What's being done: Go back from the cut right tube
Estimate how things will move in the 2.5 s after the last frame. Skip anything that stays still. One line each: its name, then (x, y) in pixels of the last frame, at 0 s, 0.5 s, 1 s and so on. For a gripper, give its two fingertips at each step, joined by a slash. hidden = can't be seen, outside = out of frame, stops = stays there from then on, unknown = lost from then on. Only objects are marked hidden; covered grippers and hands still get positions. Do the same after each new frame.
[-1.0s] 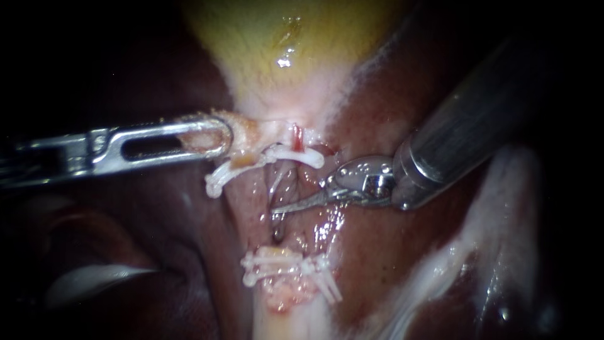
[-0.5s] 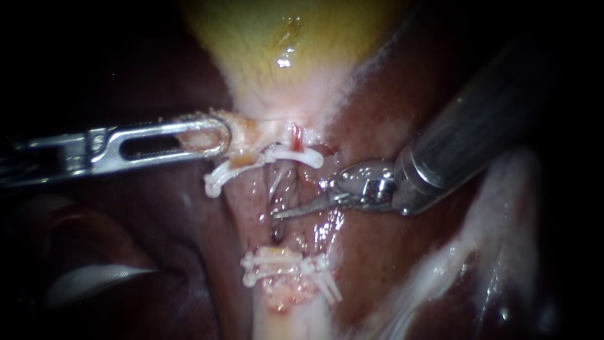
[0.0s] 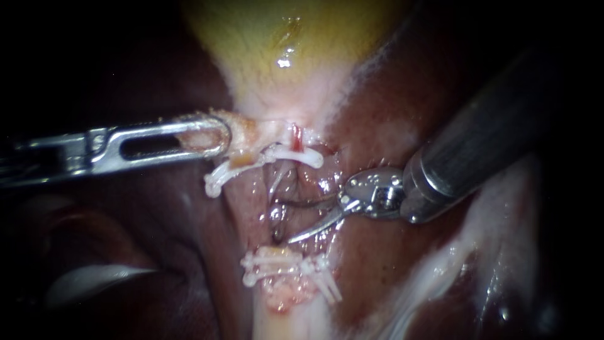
gallbladder neck with clipped tube stumps: (256, 144) (255, 143) (254, 142) (265, 145) (276, 147) (282, 149)
left gripper: (231, 135)/(228, 129) (229, 134)/(226, 128) (228, 132)/(226, 127) (248, 135)/(244, 129) (267, 137)/(263, 131) (278, 139)/(275, 132)
right gripper: (281, 205)/(287, 241) (309, 188)/(315, 233) (372, 174)/(376, 226) (377, 172)/(381, 225) (382, 171)/(386, 224) (385, 170)/(389, 223)

